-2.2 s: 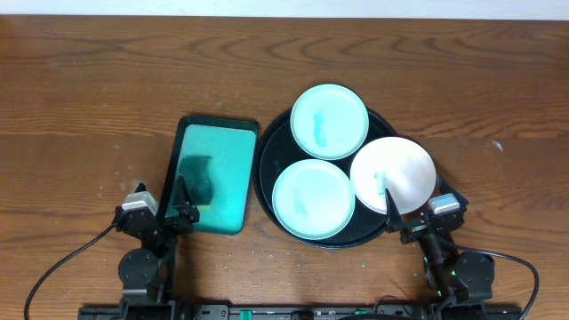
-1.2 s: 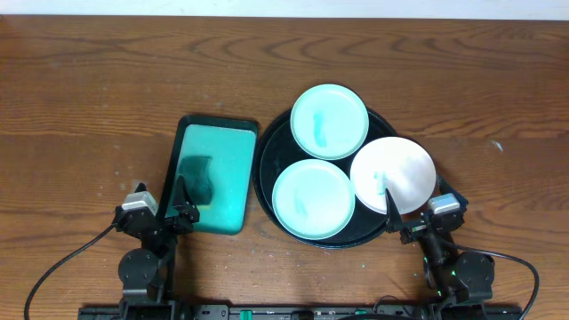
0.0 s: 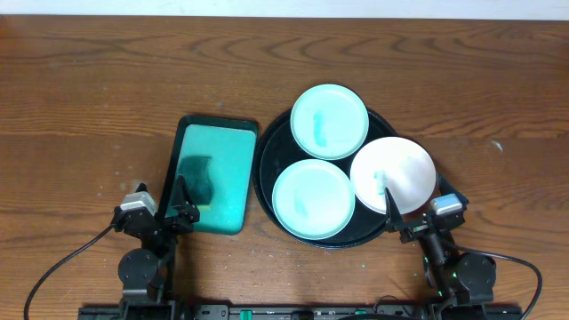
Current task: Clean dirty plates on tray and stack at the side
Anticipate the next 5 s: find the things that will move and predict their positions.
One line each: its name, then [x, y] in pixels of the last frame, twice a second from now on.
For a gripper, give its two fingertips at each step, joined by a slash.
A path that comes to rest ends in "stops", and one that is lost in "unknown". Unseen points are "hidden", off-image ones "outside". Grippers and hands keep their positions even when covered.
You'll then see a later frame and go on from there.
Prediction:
green and yellow sponge: [196, 181] [196, 181] [196, 181] [196, 181] [196, 181] [198, 183] [200, 186] [197, 178] [200, 182] [223, 192] [257, 195]
robot's left gripper: [146, 185]/[180, 178] [154, 175]/[189, 171] [149, 165]/[186, 151] [170, 170]/[205, 157] [170, 178]/[204, 165] [172, 190]/[200, 177] [202, 189]/[204, 188] [193, 178]/[196, 177] [197, 187]/[199, 186] [226, 175]/[229, 174] [313, 196]/[315, 196]
robot's right gripper: [387, 189]/[434, 176] [386, 181]/[434, 160] [365, 141]/[402, 132] [340, 208]/[358, 205] [350, 198]/[350, 198] [350, 193]/[350, 193] stops

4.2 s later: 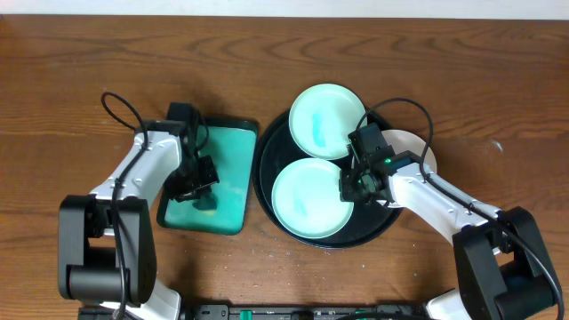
mint green plate: [312, 198] [312, 198] [312, 198] [309, 194] [309, 193] [309, 193] [305, 188] [309, 189] [309, 189] [309, 189] [290, 179]
white plate: [395, 169] [395, 169] [395, 169] [395, 176] [395, 176] [395, 176] [393, 186] [396, 180] stops
mint green plate: [328, 122] [328, 122] [328, 122] [334, 121] [336, 120] [336, 120] [346, 121] stops
green and yellow sponge: [204, 189] [237, 193] [270, 197] [280, 191] [309, 186] [302, 202] [280, 180] [320, 194] [274, 191] [227, 189] [199, 188]
robot's left gripper: [202, 193]/[205, 192] [264, 177]/[266, 177] [313, 203]/[315, 203] [273, 195]/[276, 194] [325, 191]/[328, 191] [303, 208]/[305, 207] [278, 179]/[281, 179] [325, 198]/[327, 198] [272, 197]/[275, 196] [190, 175]/[198, 172] [171, 170]/[200, 158]
robot's right gripper: [350, 190]/[350, 190] [350, 190]/[350, 190] [350, 190]/[350, 190] [347, 191]/[347, 191] [348, 190]/[348, 190] [348, 190]/[348, 190] [346, 190]/[346, 190] [348, 189]/[348, 189] [349, 189]/[349, 189] [349, 189]/[349, 189] [345, 175]/[345, 175]

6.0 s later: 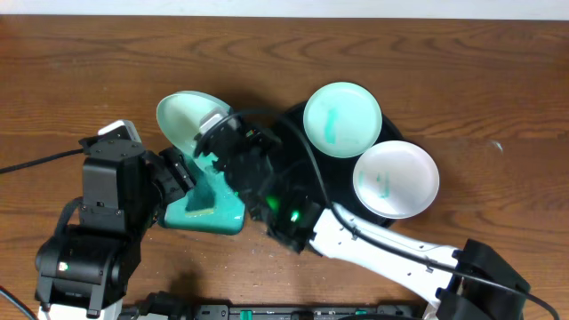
mint green plate: [196, 130] [208, 113] [232, 119] [364, 99] [494, 144] [486, 150] [477, 156] stops
white plate: [396, 180] [396, 180] [396, 180] [396, 180] [395, 180] [392, 180] [388, 180] [370, 183] [347, 187] [325, 191] [325, 190]
mint green plate: [342, 120] [342, 120] [342, 120] [342, 120] [342, 120] [341, 119] [340, 118] [337, 117] [333, 115] stops
robot's left gripper: [142, 172]/[180, 154] [142, 172]/[180, 154] [142, 172]/[180, 154] [142, 172]/[180, 154] [142, 172]/[180, 154] [142, 172]/[180, 154] [142, 172]/[180, 154] [142, 172]/[180, 154] [148, 171]/[186, 153] [176, 178]/[207, 168] [197, 187]/[201, 186]
robot's right gripper: [233, 111]/[233, 111] [239, 104]/[239, 104] [274, 105]/[274, 105] [431, 94]/[431, 94] [522, 182]/[522, 182] [462, 156]/[481, 176] [424, 185]/[430, 188] [389, 187]/[389, 187] [364, 189]/[364, 189] stops

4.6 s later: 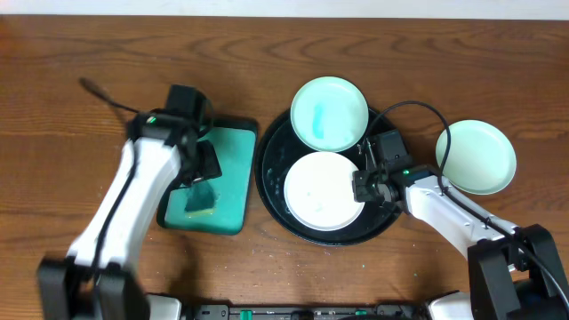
green and yellow sponge: [199, 188] [203, 188] [211, 173] [220, 177] [258, 168] [327, 190] [323, 186] [331, 191] [333, 202] [310, 187] [327, 194]
robot's left gripper: [181, 179]/[209, 171] [201, 186]/[203, 185] [208, 168]/[210, 168] [213, 184]/[215, 183] [262, 157]/[264, 157] [328, 189]/[330, 188] [292, 184]/[294, 184] [336, 188]/[338, 187] [344, 206]/[345, 206] [291, 180]/[293, 180] [339, 183]/[340, 182]

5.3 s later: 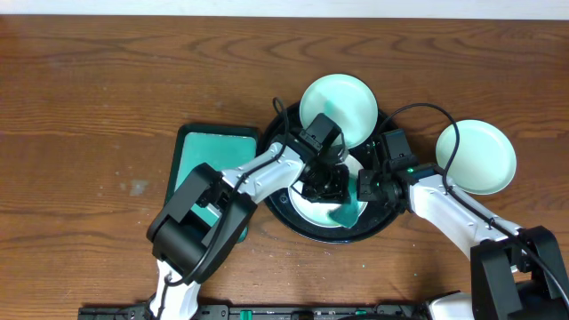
white plate: [328, 188] [328, 188] [328, 189] [260, 124] [206, 139] [211, 119] [208, 121] [226, 124] [383, 117] [466, 148] [477, 156]
green and yellow sponge: [344, 203] [259, 173] [205, 191] stops
robot's left gripper: [348, 202]/[349, 202] [246, 164]/[248, 164] [193, 183]/[210, 177] [160, 165]/[196, 150] [149, 172]/[187, 158] stops
robot's right gripper: [367, 188]/[367, 188] [367, 188]/[367, 188] [368, 190]/[368, 190] [305, 109]/[305, 109] [241, 118]/[241, 118] [247, 110]/[247, 110] [243, 112]/[243, 112] [269, 109]/[269, 109] [424, 117]/[424, 117] [503, 164]/[510, 176] [394, 98]/[415, 100]

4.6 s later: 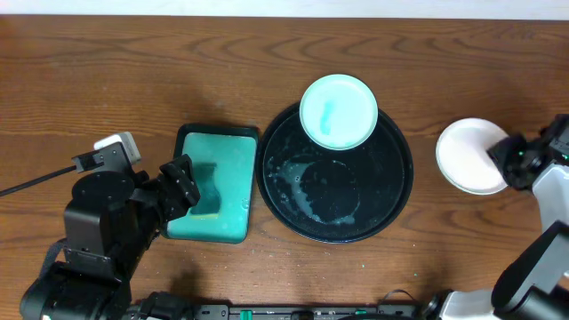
mint green plate: [339, 112] [340, 112] [342, 120] [345, 163] [345, 180] [345, 180] [342, 181] [336, 183] [331, 185] stops
green and yellow sponge: [205, 191] [205, 191] [205, 191] [205, 191] [205, 191] [205, 191] [228, 189] [265, 185] [302, 182] [318, 189] [324, 194]
robot's left gripper: [149, 172]/[187, 158] [149, 172]/[187, 158] [149, 172]/[187, 158] [149, 172]/[187, 158] [174, 190]/[208, 181] [204, 193]/[206, 192] [217, 164]/[219, 164] [331, 169]/[333, 169] [299, 178]/[301, 178] [341, 177]/[343, 177] [319, 193]/[321, 193]
robot's right gripper: [494, 147]/[503, 163] [382, 101]/[402, 102] [378, 111]/[378, 111] [383, 163]/[383, 163] [386, 159]/[395, 159] [395, 168]/[404, 170] [374, 181]/[384, 183] [368, 184]/[368, 184] stops

